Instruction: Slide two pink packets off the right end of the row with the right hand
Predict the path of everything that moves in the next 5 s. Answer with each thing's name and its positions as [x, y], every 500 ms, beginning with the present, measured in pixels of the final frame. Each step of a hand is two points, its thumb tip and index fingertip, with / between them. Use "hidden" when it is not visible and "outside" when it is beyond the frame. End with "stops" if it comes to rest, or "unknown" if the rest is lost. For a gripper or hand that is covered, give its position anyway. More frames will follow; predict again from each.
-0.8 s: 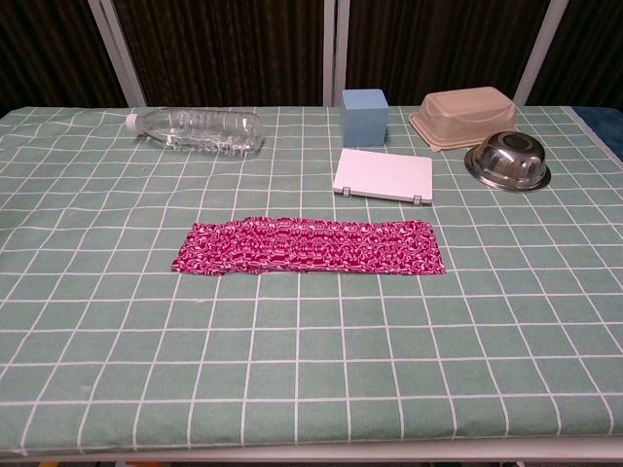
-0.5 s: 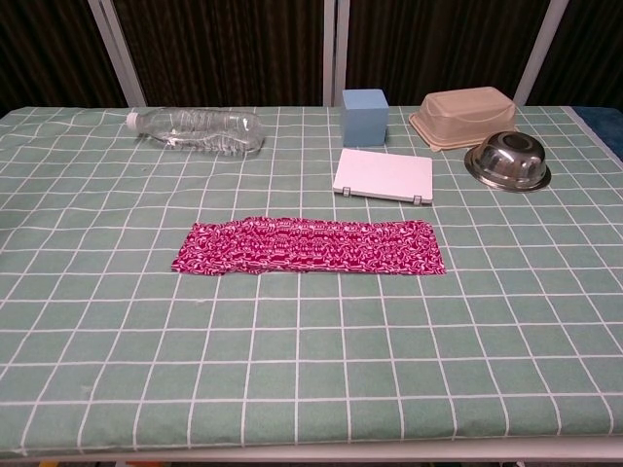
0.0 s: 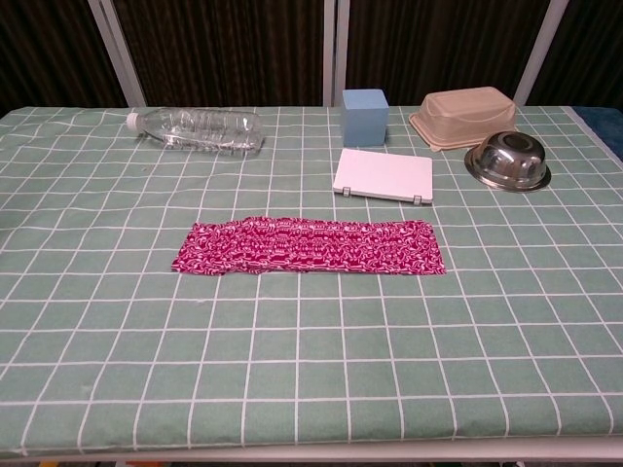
pink patterned packet: [416, 247] [416, 247] [416, 247] [416, 247] [416, 247] [421, 247] [456, 247] [480, 248] [485, 249] stops
pink patterned packet: [410, 247] [410, 247] [410, 247] [410, 247] [410, 247] [410, 247] [410, 247] [410, 247] [410, 247] [415, 249] [444, 269]
right robot hand: outside outside [583, 283]/[497, 206] [542, 285]/[460, 216] [505, 290]/[428, 229] [495, 296]/[421, 239] [535, 299]/[459, 241] [562, 290]/[484, 230] [523, 284]/[447, 226] [493, 299]/[416, 241] [528, 330]/[440, 268]

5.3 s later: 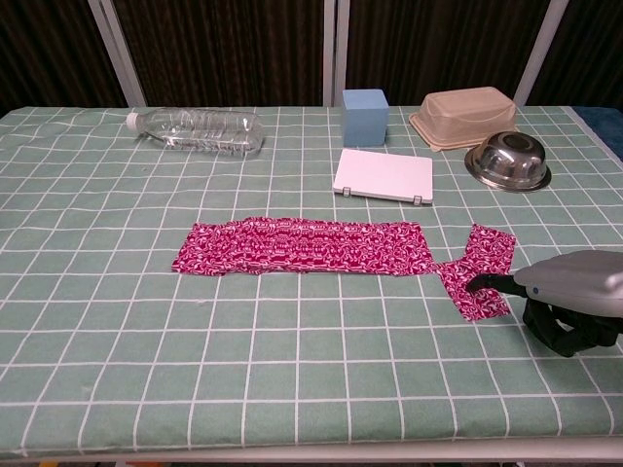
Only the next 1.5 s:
pink patterned packet: [472, 289] [490, 322] [495, 330] [495, 330]
right robot hand: [567, 355]/[467, 288] [604, 388]/[487, 319] outside outside

